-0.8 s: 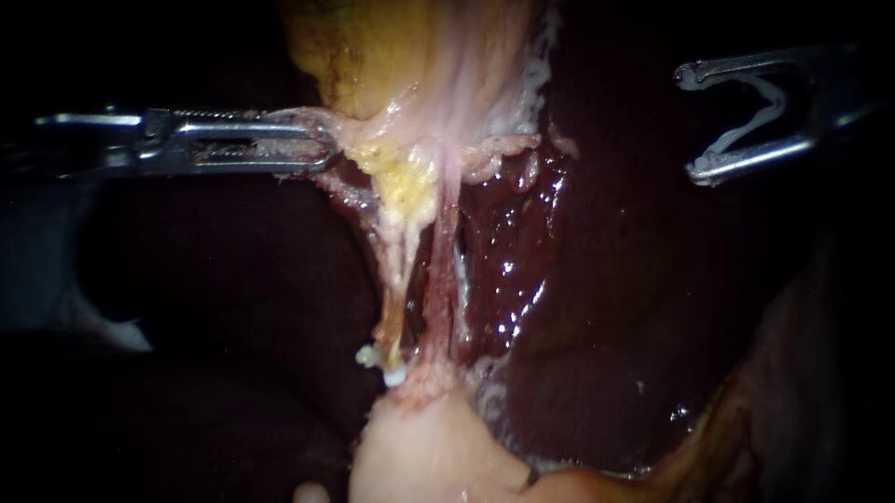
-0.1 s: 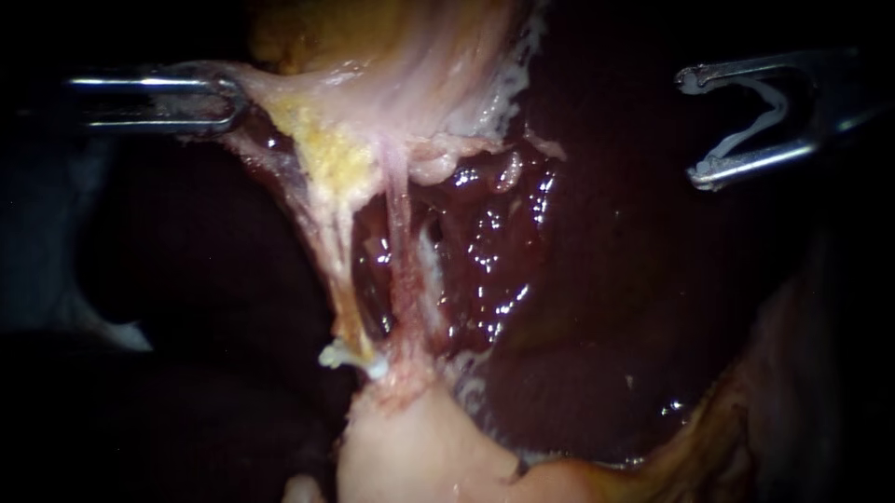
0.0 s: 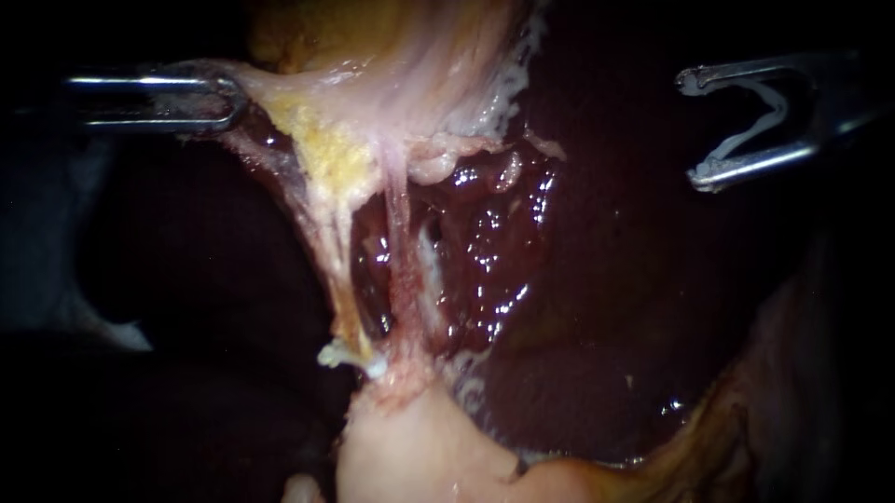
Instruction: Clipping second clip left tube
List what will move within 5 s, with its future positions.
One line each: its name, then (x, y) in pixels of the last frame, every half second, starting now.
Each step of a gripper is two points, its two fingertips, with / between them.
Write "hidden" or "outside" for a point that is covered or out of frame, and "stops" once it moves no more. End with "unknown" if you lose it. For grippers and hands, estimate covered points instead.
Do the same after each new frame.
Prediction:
white surgical clip: (741, 126) (631, 221) (518, 303) (436, 339) (395, 349) (364, 359) (333, 372) (359, 367) (366, 363) (350, 365) (338, 379)
closed white surgical clip: (352, 359) (353, 359) (354, 360) (351, 361) (347, 360) (340, 365) (331, 374) (350, 376) (351, 375) (342, 378) (335, 389)
left gripper: (242, 91)/(245, 108) (244, 93)/(247, 110) (246, 94)/(249, 111) (248, 96)/(250, 113) (248, 96)/(251, 113) (250, 97)/(253, 114) (252, 98)/(255, 115) stops
right gripper: (678, 82)/(692, 182) (572, 173)/(580, 276) (464, 260)/(466, 355) (388, 307)/(386, 387) (351, 321)/(348, 398) (321, 332)/(319, 410) (289, 345)/(288, 422) (313, 341)/(312, 421) (323, 336)/(319, 414) (307, 339)/(301, 413) (292, 354)/(286, 430)

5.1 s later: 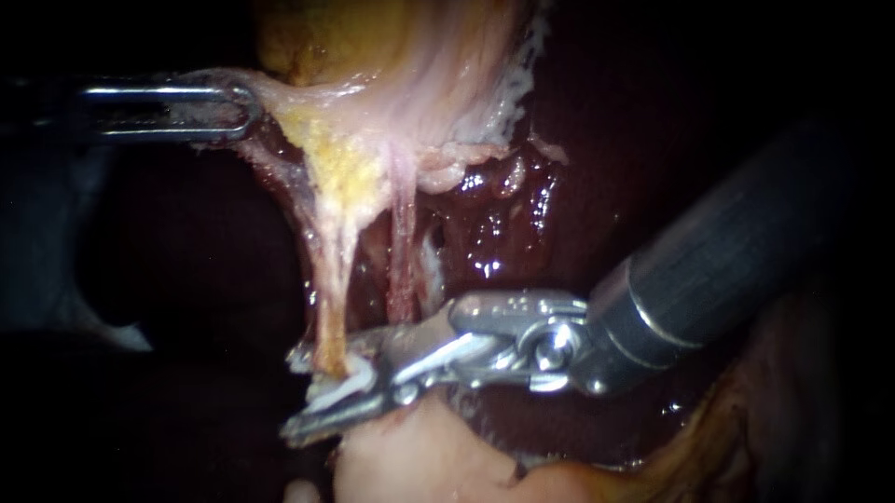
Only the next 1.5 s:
white surgical clip: (336, 383) (317, 414) (309, 404) (303, 398)
closed white surgical clip: (334, 391) (320, 418) stops
right gripper: (289, 358)/(284, 435) (267, 393)/(267, 468) (260, 393)/(260, 435) (256, 394)/(256, 415)

